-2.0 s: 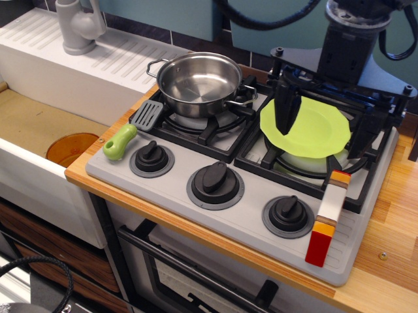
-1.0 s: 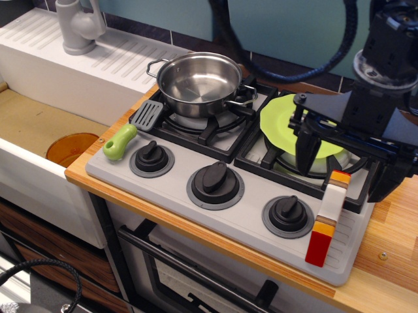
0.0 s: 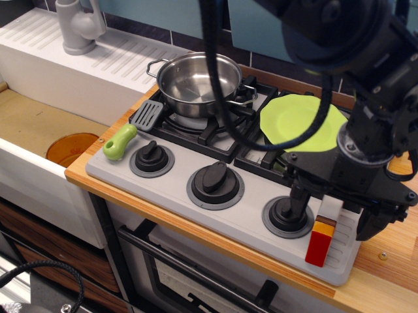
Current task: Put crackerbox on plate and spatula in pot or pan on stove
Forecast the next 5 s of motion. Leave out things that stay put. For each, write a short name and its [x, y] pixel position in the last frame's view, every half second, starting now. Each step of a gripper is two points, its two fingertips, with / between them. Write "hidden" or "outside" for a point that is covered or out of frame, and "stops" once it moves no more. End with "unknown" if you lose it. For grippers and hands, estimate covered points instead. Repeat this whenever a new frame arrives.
cracker box: [328, 218] [335, 216] [347, 194] [310, 107] [275, 86] [274, 94] [299, 110] [297, 119] [305, 122] [341, 153] [346, 156]
black robot gripper: [295, 217]/[361, 240] [314, 225]/[347, 238] [325, 205]/[359, 218] [289, 118]/[318, 130] [258, 95]/[284, 104] [258, 102]/[283, 111] [283, 117]/[309, 128] [272, 119]/[310, 135] [266, 113]/[318, 136] [264, 92]/[319, 117] [263, 88]/[318, 112]

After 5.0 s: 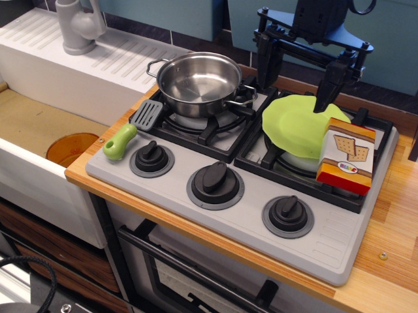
grey spatula with green handle: [133, 130] [133, 130] [133, 130] [133, 130] [133, 130] [133, 130] [132, 130] [133, 131] [163, 120] [166, 69] [191, 55]
black robot gripper: [263, 88]/[318, 112] [238, 104]/[292, 130] [172, 131]/[223, 163] [139, 114]/[181, 143] [131, 106]/[169, 132] [122, 114]/[159, 139] [121, 125]/[152, 143] [116, 141]/[136, 151] [142, 130]/[164, 142] [144, 77]/[167, 89] [174, 64]/[193, 77]

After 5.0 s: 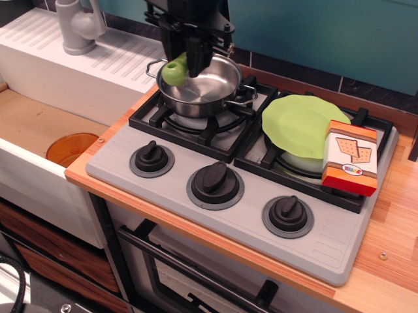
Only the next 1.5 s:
grey spatula with green handle: [191, 55] [196, 72] [201, 89] [201, 89]
black robot gripper: [174, 64]/[193, 77] [178, 58]/[208, 73] [182, 52]/[223, 69] [201, 57]/[246, 77]

